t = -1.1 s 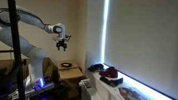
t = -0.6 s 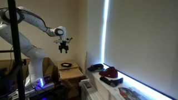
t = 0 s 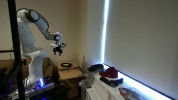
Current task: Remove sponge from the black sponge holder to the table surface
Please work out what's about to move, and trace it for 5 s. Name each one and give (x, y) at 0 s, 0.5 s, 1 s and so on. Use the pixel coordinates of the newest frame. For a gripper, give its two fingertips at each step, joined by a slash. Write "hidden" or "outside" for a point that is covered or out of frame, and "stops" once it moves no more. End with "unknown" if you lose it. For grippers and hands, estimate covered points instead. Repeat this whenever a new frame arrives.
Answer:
gripper: (60, 56)/(56, 55) (60, 57)/(56, 56) (60, 59)/(56, 57) (60, 60)/(58, 58) (63, 61)/(62, 59) (63, 62)/(63, 59) (65, 64)/(66, 61) (65, 64)/(67, 62) (65, 65)/(67, 63) (65, 67)/(66, 64) (65, 66)/(67, 65)

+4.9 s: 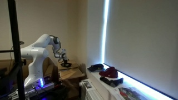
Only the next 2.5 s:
yellow sponge: (66, 65) (66, 65) (66, 63) (68, 61) (70, 66) (72, 71)
gripper: (65, 66)/(67, 65) (66, 66)/(67, 65) (66, 63)/(66, 63) (68, 60)/(68, 60) (71, 65)/(71, 65) (72, 73)/(72, 73)

